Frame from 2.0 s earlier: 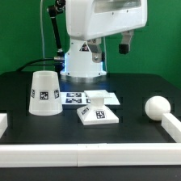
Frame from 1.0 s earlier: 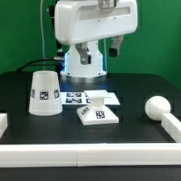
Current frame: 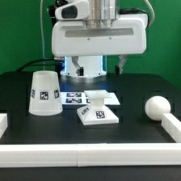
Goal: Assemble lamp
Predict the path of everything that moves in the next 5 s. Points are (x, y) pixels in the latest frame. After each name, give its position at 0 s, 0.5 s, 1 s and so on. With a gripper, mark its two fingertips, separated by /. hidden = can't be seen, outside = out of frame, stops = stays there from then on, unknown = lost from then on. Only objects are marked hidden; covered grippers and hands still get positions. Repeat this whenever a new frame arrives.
white lamp base: (98, 110) (98, 110) (98, 110) (98, 110) (98, 110) (99, 111) (105, 117) (125, 126) (148, 133) (152, 135) (158, 136)
gripper: (83, 75)/(114, 73) (83, 85)/(114, 83) (84, 93)/(114, 91) (84, 99)/(113, 96) (86, 100)/(109, 98) (87, 100)/(109, 98) (94, 107)/(118, 105) (112, 119)/(140, 117) (134, 123)/(162, 120) (146, 124)/(174, 121) (146, 126)/(178, 122)

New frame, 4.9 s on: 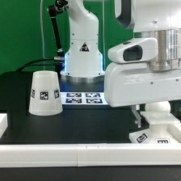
gripper: (148, 126)/(176, 122) (142, 112)/(178, 108) (142, 97)/(176, 96) (139, 93)/(172, 93) (139, 96)/(170, 96) (138, 96)/(169, 97) (141, 94)/(172, 95) (141, 95)/(172, 97) (140, 96)/(170, 99) (144, 100)/(174, 103) (145, 106)/(175, 109)

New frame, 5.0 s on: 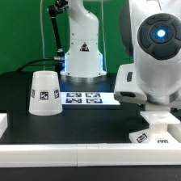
white light bulb: (158, 108) (158, 108) (157, 107) (149, 92) (147, 86) (143, 79) (143, 79) (138, 81) (138, 77) (152, 66) (156, 69)
gripper: (145, 106)/(175, 109) (145, 111)/(175, 114) (146, 113)/(171, 116) (139, 102)/(164, 105) (134, 88)/(159, 90) (129, 84)/(156, 83) (129, 82)/(158, 80) (122, 80)/(151, 77) (124, 77)/(153, 75) (139, 59)/(169, 57) (143, 60)/(172, 59)

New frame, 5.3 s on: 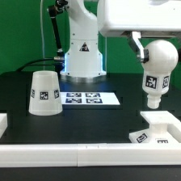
white light bulb: (159, 70) (163, 76) (166, 82) (164, 89) (162, 93) (161, 94) stops
gripper: (147, 60)/(178, 60) (151, 65)/outside (157, 72)/outside (156, 79)/outside (152, 83)/(179, 83) (150, 83)/outside (149, 81)/outside (148, 69)/outside (149, 77)/outside (147, 82)/(179, 76) (142, 87)/(175, 82)

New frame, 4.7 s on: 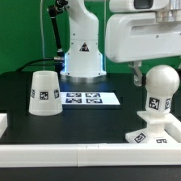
white lamp base: (156, 136) (156, 136) (157, 136) (159, 136) stops
gripper: (145, 84)/(178, 79) (145, 87)/(172, 82) (144, 86)/(174, 83) (147, 84)/(179, 85) (150, 83)/(179, 87) (159, 82)/(179, 88) (153, 81)/outside (149, 83)/outside (146, 84)/outside (146, 85)/(178, 80) (154, 88)/(171, 80)

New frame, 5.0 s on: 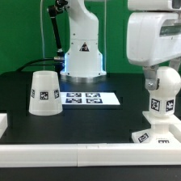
gripper: (154, 88)/(171, 80) (164, 90)/(164, 82) (163, 90)/(161, 83) (157, 89)/(167, 84) (151, 87)/(176, 85) (149, 86)/(179, 86) (148, 84)/outside (152, 83)/outside (148, 83)/outside (146, 86)/outside (154, 89)/outside

